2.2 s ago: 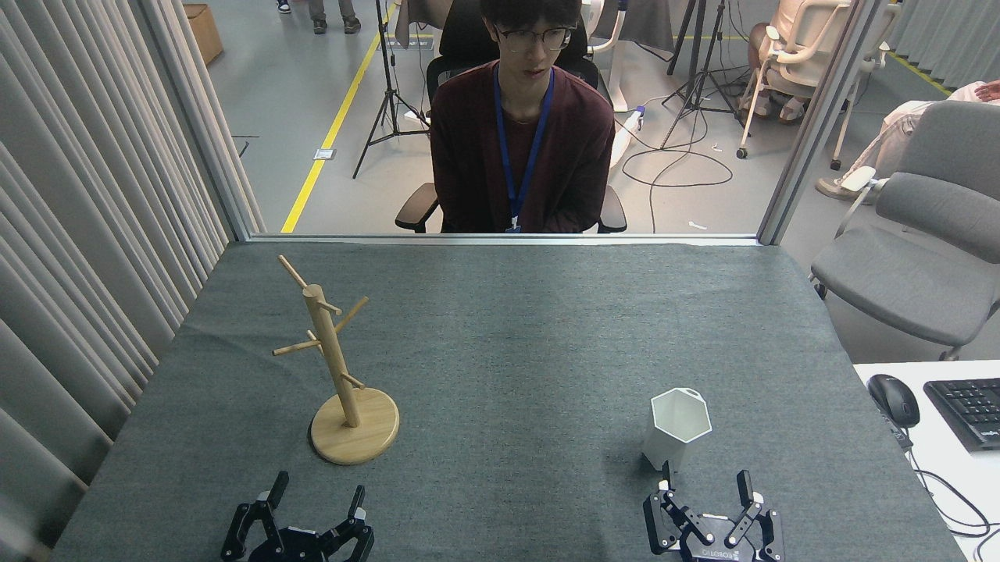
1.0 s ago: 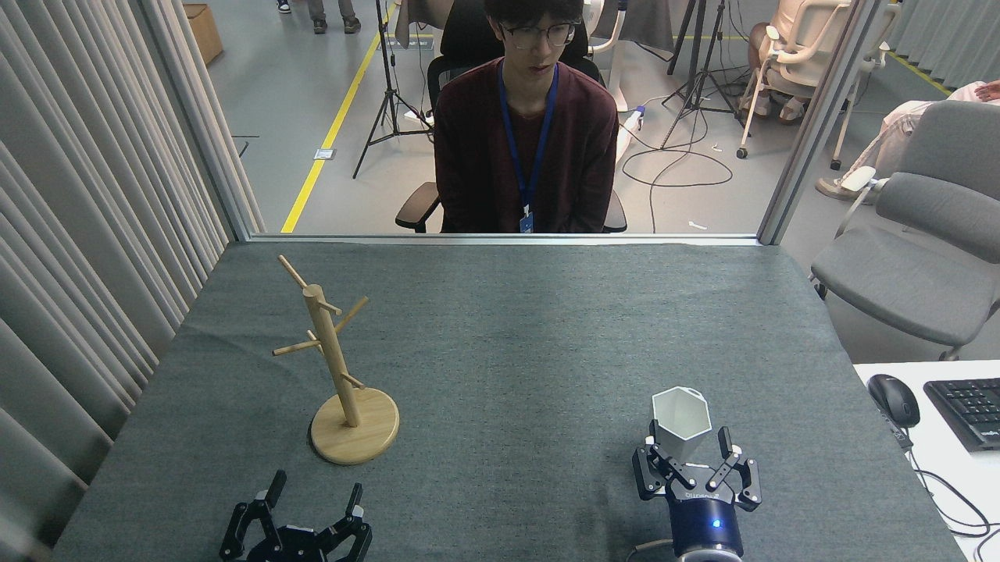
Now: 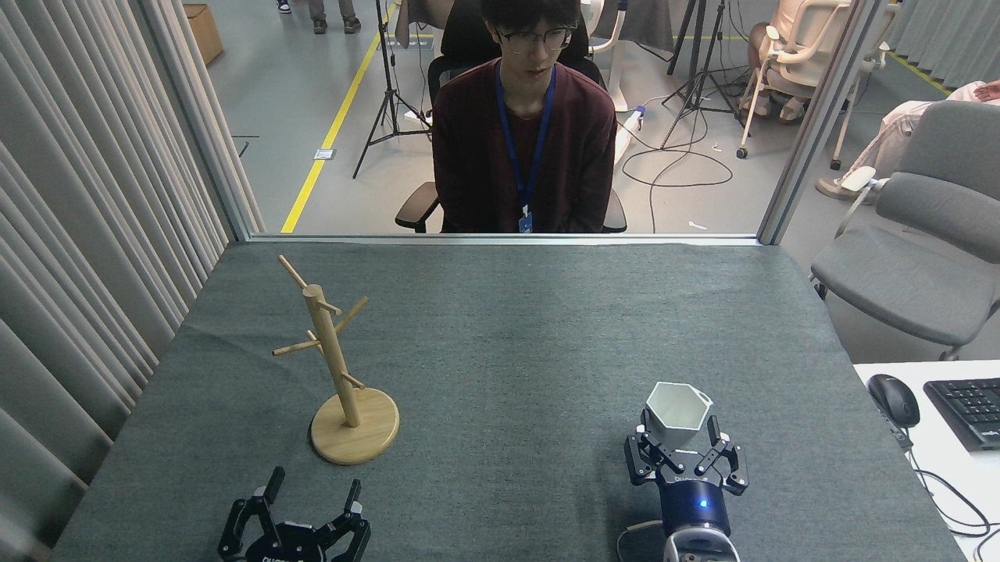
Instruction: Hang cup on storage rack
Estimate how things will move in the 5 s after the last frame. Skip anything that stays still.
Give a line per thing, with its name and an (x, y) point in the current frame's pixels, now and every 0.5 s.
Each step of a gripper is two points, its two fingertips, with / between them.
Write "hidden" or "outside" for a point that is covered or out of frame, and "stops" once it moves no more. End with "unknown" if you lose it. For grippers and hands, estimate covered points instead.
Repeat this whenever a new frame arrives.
white hexagonal cup: (677, 417) (673, 409) (671, 402) (644, 390) (527, 385) (456, 409) (449, 439) (454, 453) (473, 451) (480, 456) (458, 483)
robot's left gripper: (298, 471)/(367, 483) (297, 470)/(366, 483) (297, 470)/(366, 482) (298, 468)/(366, 481) (378, 461)/(443, 491) (441, 470)/(502, 513) stops
robot's right gripper: (710, 417)/(649, 412) (702, 409)/(643, 404) (692, 396)/(653, 393) (671, 377)/(628, 377) (536, 357)/(488, 371) (469, 400)/(419, 423) (469, 423)/(418, 448) (477, 443)/(424, 467) (488, 437)/(435, 461) (514, 431)/(461, 453) (484, 466)/(430, 492)

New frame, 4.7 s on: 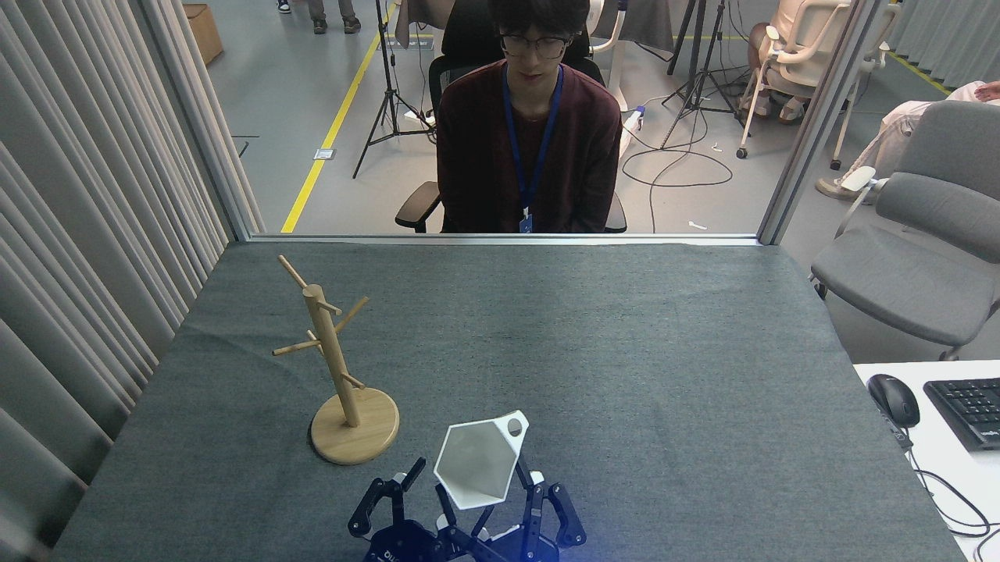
white hexagonal cup: (478, 462) (452, 489) (447, 490) (444, 487) (444, 487) (444, 484) (437, 481) (309, 450) (221, 413) (247, 389) (266, 385)
robot's left gripper: (441, 467)/(501, 510) (440, 465)/(501, 508) (453, 462)/(493, 490) (452, 462)/(490, 488) (461, 467)/(483, 482) (463, 465)/(483, 479) (457, 461)/(477, 474) (347, 432)/(365, 437) (218, 400)/(229, 399) (242, 375)/(253, 376) (253, 369)/(265, 370)
robot's right gripper: (504, 448)/(450, 471) (475, 478)/(422, 504) (471, 479)/(418, 505) (474, 478)/(415, 507) (480, 475)/(412, 509) (487, 472)/(410, 511) (573, 464)/(490, 488) (699, 469)/(633, 446) (694, 470)/(628, 449) stops

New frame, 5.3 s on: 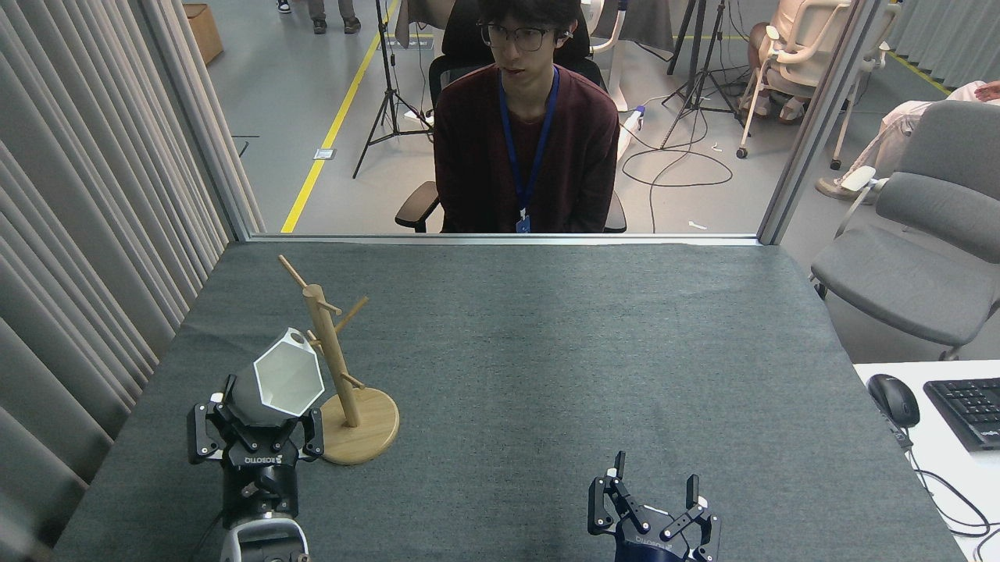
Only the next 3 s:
robot's left gripper: (269, 366)/(282, 368) (251, 373)/(321, 381) (252, 387)/(323, 396) (256, 401)/(328, 410) (252, 403)/(328, 408) (233, 412)/(303, 416) (275, 485)/(345, 498)
robot's right gripper: (691, 474)/(626, 454) (691, 476)/(625, 456) (689, 472)/(623, 452) (686, 463)/(621, 443) (685, 459)/(620, 439) (695, 467)/(630, 449) (691, 496)/(622, 496)

